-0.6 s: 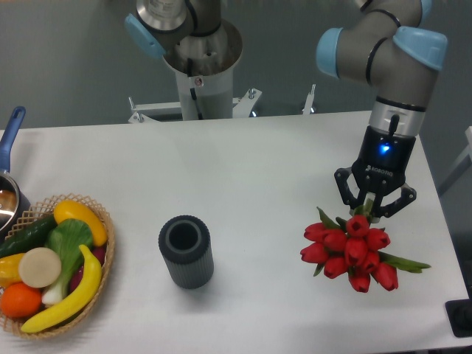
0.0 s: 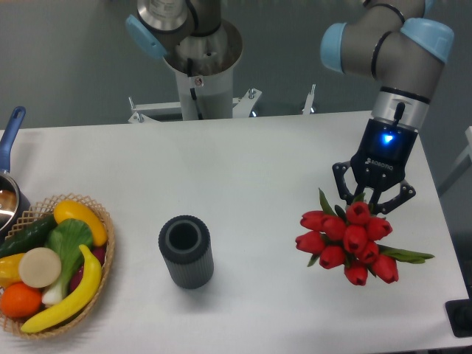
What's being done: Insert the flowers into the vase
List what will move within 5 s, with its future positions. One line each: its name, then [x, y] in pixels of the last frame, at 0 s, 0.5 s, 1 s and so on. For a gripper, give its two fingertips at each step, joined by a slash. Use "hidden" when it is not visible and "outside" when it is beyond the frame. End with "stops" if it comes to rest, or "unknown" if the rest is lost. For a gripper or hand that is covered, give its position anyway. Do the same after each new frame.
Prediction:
red tulip bouquet: [352, 239] [276, 211] [200, 183] [136, 173] [139, 185] [148, 201] [161, 217] [169, 220] [174, 226] [178, 232] [180, 235]
gripper: [361, 231]/[349, 226] [302, 231]/[290, 224] [219, 211]/[209, 201] [153, 203]/[145, 192] [158, 215]/[150, 204] [164, 225]/[157, 214] [175, 235]/[168, 225] [183, 239]/[175, 228] [206, 248]/[177, 210] [226, 246]/[195, 211] [344, 220]/[301, 200]

